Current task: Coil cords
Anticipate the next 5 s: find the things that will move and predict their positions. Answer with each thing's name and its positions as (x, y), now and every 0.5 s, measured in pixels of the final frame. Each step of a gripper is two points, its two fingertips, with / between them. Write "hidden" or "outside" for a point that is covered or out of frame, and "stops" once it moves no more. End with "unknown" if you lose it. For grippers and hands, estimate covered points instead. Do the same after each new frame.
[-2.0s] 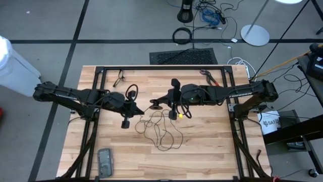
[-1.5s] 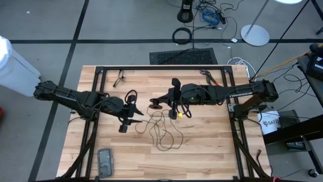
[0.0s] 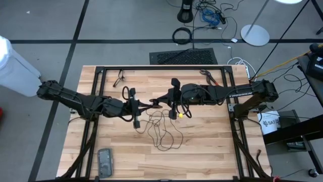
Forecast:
black spool: (156, 104) (151, 103) (146, 109) (146, 109) (146, 110) (149, 107) (156, 102) (160, 101) (162, 100) stops
robot's left gripper: (152, 106)/(152, 106) (147, 107)/(147, 107) (142, 112)/(142, 112) (142, 112)/(142, 112) (142, 111)/(142, 113) (140, 110)/(140, 118) (143, 114)/(143, 123) (151, 112)/(152, 120) (154, 114)/(155, 123) (153, 109)/(155, 117) (153, 111)/(154, 115)
robot's right gripper: (157, 99)/(157, 99) (160, 103)/(160, 101) (155, 107)/(155, 104) (151, 109)/(151, 106) (151, 107)/(151, 107) (153, 105)/(153, 105) (162, 99)/(162, 99) (166, 98)/(166, 98) (168, 98)/(168, 98) (170, 96)/(170, 96) (170, 96)/(170, 96)

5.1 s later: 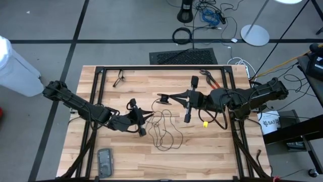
black spool: (164, 99) (161, 97) (153, 94) (146, 91) (145, 88) (144, 88) (144, 90) stops
robot's left gripper: (153, 112)/(153, 114) (152, 109)/(152, 109) (152, 108)/(152, 109) (152, 106)/(153, 106) (155, 113)/(155, 114) (151, 117)/(151, 117) (147, 112)/(147, 113) (147, 117)/(147, 117) (148, 113)/(148, 114) (151, 118)/(150, 118) (150, 115)/(150, 115)
robot's right gripper: (170, 96)/(170, 96) (167, 95)/(167, 95) (158, 89)/(158, 89) (151, 90)/(151, 90) (151, 86)/(151, 86) (151, 87)/(151, 87) (150, 89)/(150, 89) stops

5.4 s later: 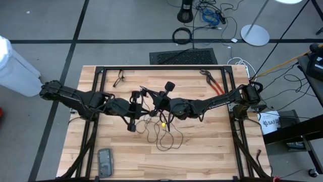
black spool: (144, 92) (145, 91) (147, 90) (153, 90) (156, 93) (158, 98) (158, 99) (156, 104) (154, 108) stops
robot's left gripper: (150, 112)/(150, 113) (151, 112)/(151, 113) (147, 117)/(146, 124) (144, 109)/(145, 118) (143, 97)/(147, 106) (148, 104)/(150, 108) (144, 101)/(146, 105) (145, 112)/(145, 116) (142, 112)/(144, 117) (146, 111)/(148, 116) (146, 110)/(148, 115)
robot's right gripper: (148, 90)/(148, 90) (148, 90)/(148, 90) (152, 89)/(152, 89) (158, 89)/(158, 89) (161, 92)/(161, 92) (164, 95)/(164, 95) (164, 96)/(164, 96) (160, 104)/(160, 104) stops

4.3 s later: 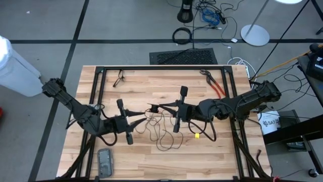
black spool: (154, 109) (154, 108) (154, 108) (154, 109) (154, 110) (154, 113) (152, 113) (148, 112) (145, 111) (143, 110) (141, 109)
robot's left gripper: (146, 113)/(147, 118) (146, 110)/(148, 115) (146, 111)/(147, 116) (145, 109)/(147, 114) (146, 110)/(147, 115) (148, 114)/(149, 119) (148, 116)/(149, 121) (150, 117)/(150, 117) (142, 114)/(142, 115) (138, 115)/(138, 115) (137, 113)/(137, 113)
robot's right gripper: (159, 105)/(159, 105) (159, 105)/(159, 105) (159, 105)/(159, 105) (159, 105)/(159, 105) (159, 106)/(159, 106) (159, 107)/(159, 107) (158, 108)/(158, 108) (158, 109)/(158, 108) (159, 115)/(160, 111) (145, 124)/(144, 120) (141, 126)/(141, 122)

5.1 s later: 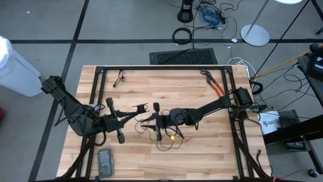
black spool: (141, 109) (139, 116) (140, 120) (141, 127) (142, 129) (140, 133) (139, 135) (142, 137) (147, 140) (149, 146) (147, 151)
robot's left gripper: (137, 113)/(137, 113) (135, 120)/(135, 120) (135, 126)/(135, 126) (135, 128)/(135, 128) (138, 131)/(138, 131) (135, 134)/(135, 134) (132, 138)/(132, 138) (136, 133)/(136, 133) (141, 142)/(141, 142) (143, 145)/(143, 145) (142, 150)/(142, 150)
robot's right gripper: (141, 125)/(141, 122) (149, 118)/(149, 118) (162, 125)/(162, 125) (164, 134)/(164, 134) (160, 141)/(160, 141) (161, 138)/(161, 138) (165, 132)/(165, 132) (166, 138)/(166, 138) (158, 135)/(158, 135) (149, 133)/(149, 133) (143, 136)/(143, 136)

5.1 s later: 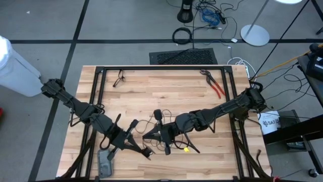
black spool: (147, 152) (145, 156) (147, 147) (146, 142) (145, 139) (144, 137) (140, 132) stops
robot's left gripper: (141, 151)/(141, 151) (139, 156)/(139, 156) (141, 149)/(141, 149) (138, 143)/(138, 143) (139, 140)/(139, 140) (139, 139)/(139, 139) (134, 135)/(134, 135) (130, 137)/(130, 137) (130, 138)/(130, 138) (130, 137)/(130, 137) (133, 130)/(133, 130)
robot's right gripper: (143, 137)/(143, 137) (144, 141)/(144, 141) (147, 147)/(147, 147) (150, 145)/(150, 145) (155, 143)/(155, 143) (153, 141)/(153, 141) (147, 138)/(146, 136) (147, 137)/(147, 136) (149, 136)/(149, 136) (162, 138)/(162, 138) (168, 141)/(168, 141)

